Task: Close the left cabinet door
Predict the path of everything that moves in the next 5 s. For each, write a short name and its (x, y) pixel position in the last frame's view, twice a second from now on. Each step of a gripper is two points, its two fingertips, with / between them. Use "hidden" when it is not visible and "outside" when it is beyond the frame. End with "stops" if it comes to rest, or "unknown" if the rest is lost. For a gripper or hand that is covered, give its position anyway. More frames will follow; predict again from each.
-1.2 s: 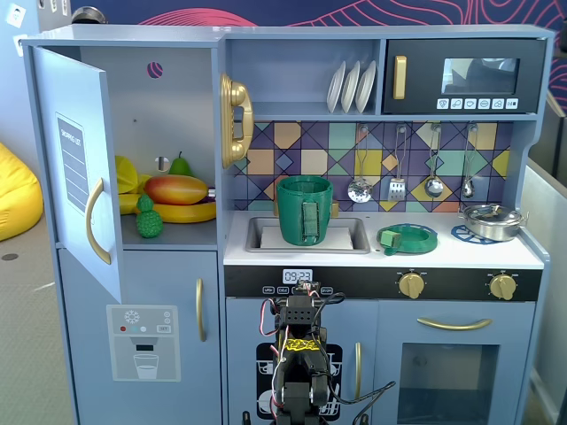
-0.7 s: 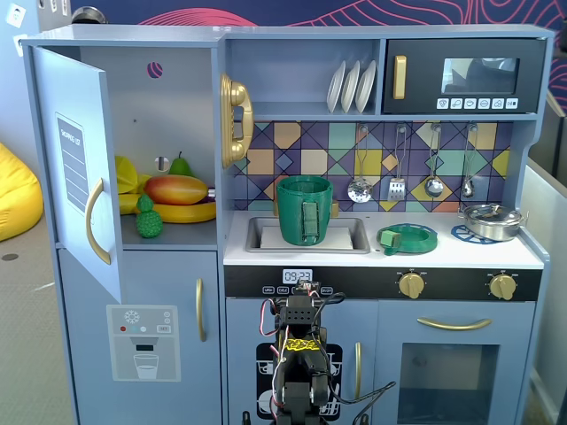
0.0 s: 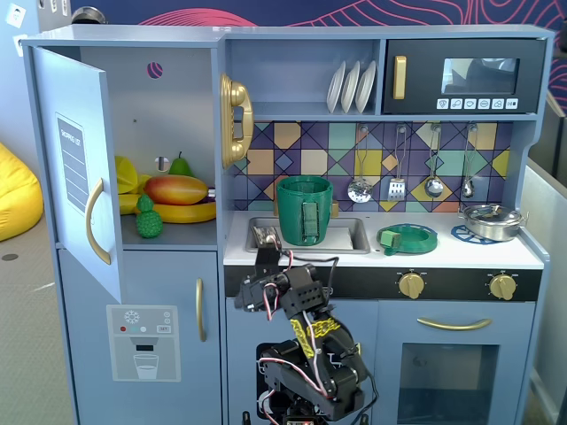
blue cabinet door with shopping list: (79, 166) (79, 166) (79, 166) (79, 166) (83, 166) (90, 165) (101, 161) (119, 154) (127, 149) stops
gripper: (252, 313)/(251, 313) (188, 257)/(188, 257) (131, 246)/(130, 246) (85, 250)/(85, 251) (38, 261)/(38, 261) (38, 245)/(38, 245) (65, 226)/(65, 226) (109, 202)/(109, 202) (155, 185)/(155, 185) (181, 173)/(180, 174) (207, 197)/(207, 197)

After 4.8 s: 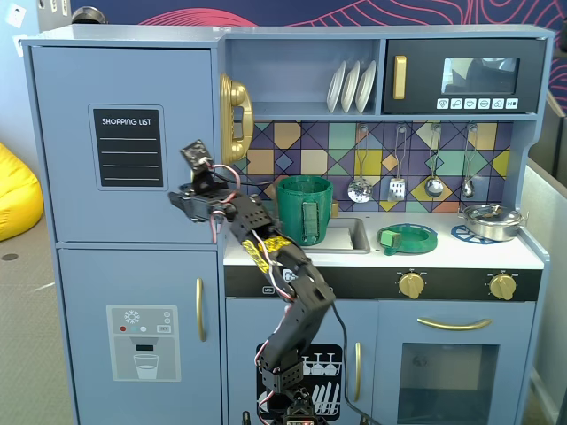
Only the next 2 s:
gripper: (184, 190)/(184, 190) (257, 221)/(257, 221) (306, 299)/(306, 299) (316, 376)/(316, 376) (316, 392)/(314, 392)

